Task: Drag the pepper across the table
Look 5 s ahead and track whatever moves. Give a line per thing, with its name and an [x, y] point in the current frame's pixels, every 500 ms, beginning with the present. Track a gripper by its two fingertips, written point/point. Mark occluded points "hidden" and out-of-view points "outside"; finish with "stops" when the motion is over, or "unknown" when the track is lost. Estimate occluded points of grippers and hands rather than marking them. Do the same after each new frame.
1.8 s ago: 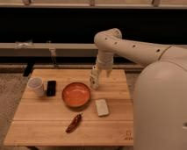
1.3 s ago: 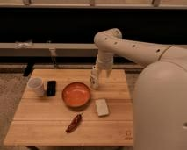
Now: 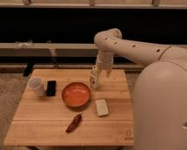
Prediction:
robot gripper: [98, 76]/[108, 77] [93, 83]/[103, 84] [88, 90]/[98, 91] [84, 101]/[95, 102] [83, 107]/[94, 106] [82, 108]/[93, 107] [79, 110]/[90, 109] [78, 112]/[88, 111] [77, 114]/[86, 113] [76, 115]/[85, 113] [78, 116]/[85, 115]

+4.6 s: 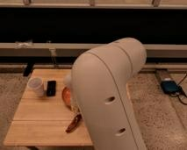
dark red pepper: [74, 124] [74, 124] [74, 124] [74, 124] [76, 128] [79, 125] [85, 124] [90, 126] [94, 126] [97, 124] hidden
robot gripper: [75, 115]/[84, 114] [79, 116]/[85, 115] [80, 117]/[84, 116] [81, 117]/[84, 117] [82, 119]/[85, 118] [85, 115]/[88, 115] [91, 114]/[94, 114] [96, 117]/[98, 116] [99, 116]/[101, 116] [100, 113]/[103, 113] [102, 110]/[105, 110]

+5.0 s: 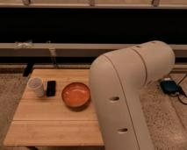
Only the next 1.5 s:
dark red pepper: hidden [102, 118] [101, 116] [96, 106]
robot gripper: [102, 110]/[105, 110] [102, 108]/[105, 107] [100, 105]/[102, 105] [95, 96]/[97, 96]

